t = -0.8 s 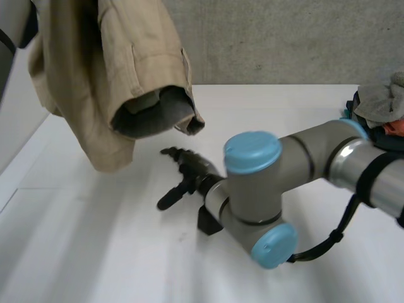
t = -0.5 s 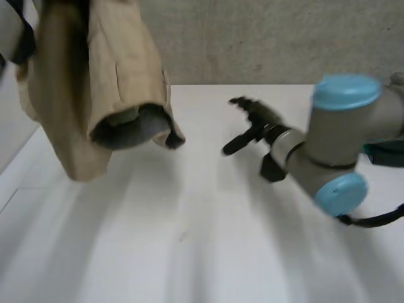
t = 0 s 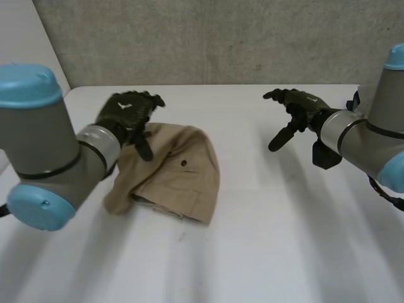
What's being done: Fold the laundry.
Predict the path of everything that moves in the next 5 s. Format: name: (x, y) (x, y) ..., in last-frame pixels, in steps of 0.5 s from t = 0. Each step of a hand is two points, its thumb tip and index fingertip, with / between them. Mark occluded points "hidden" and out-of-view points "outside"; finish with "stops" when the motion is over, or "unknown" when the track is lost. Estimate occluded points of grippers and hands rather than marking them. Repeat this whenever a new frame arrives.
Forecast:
khaki shorts: (167, 172) (172, 170) (182, 164) (123, 136) (120, 167) (163, 172) (209, 171) (215, 172) (207, 164) (209, 156) (211, 149)
left robot hand: (148, 158)/(163, 105) (112, 183)/(132, 126) (131, 151)/(141, 135) (74, 22)/(86, 15) (80, 58)/(88, 46) (108, 102)/(115, 78) (131, 142)/(140, 101) (127, 206)/(140, 176) (137, 220)/(157, 179) (138, 193)/(154, 161) (140, 170)/(153, 146)
right robot hand: (271, 148)/(264, 97) (219, 199)/(214, 150) (232, 159)/(230, 146) (267, 50)/(257, 32) (190, 192)/(187, 158) (215, 176)/(207, 144) (263, 127)/(248, 92) (297, 194)/(279, 167) (284, 203)/(261, 175) (278, 175)/(259, 146) (272, 151)/(258, 124)

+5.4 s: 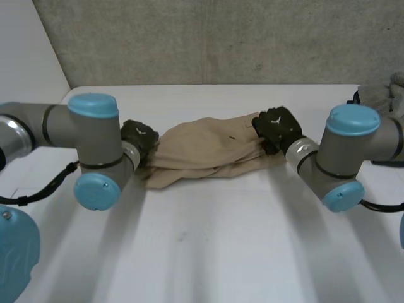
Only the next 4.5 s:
khaki shorts: (211, 149) (186, 85) (206, 119) (213, 146) (213, 148) (210, 138) (210, 139) (217, 156) (231, 184) (232, 182)
left robot hand: (143, 165)/(155, 145) outside (126, 42)/(131, 24) (131, 61)/(124, 5) (145, 180)/(157, 139) (154, 199)/(168, 171) (145, 188)/(161, 166) (132, 196)/(156, 175) (136, 203)/(168, 172) (146, 246)/(169, 206)
right robot hand: (269, 151)/(256, 131) outside (285, 59)/(281, 42) (283, 76)/(281, 12) (289, 172)/(271, 133) (284, 186)/(264, 158) (287, 168)/(271, 147) (300, 170)/(284, 159) (305, 185)/(290, 175) (295, 170)/(285, 159)

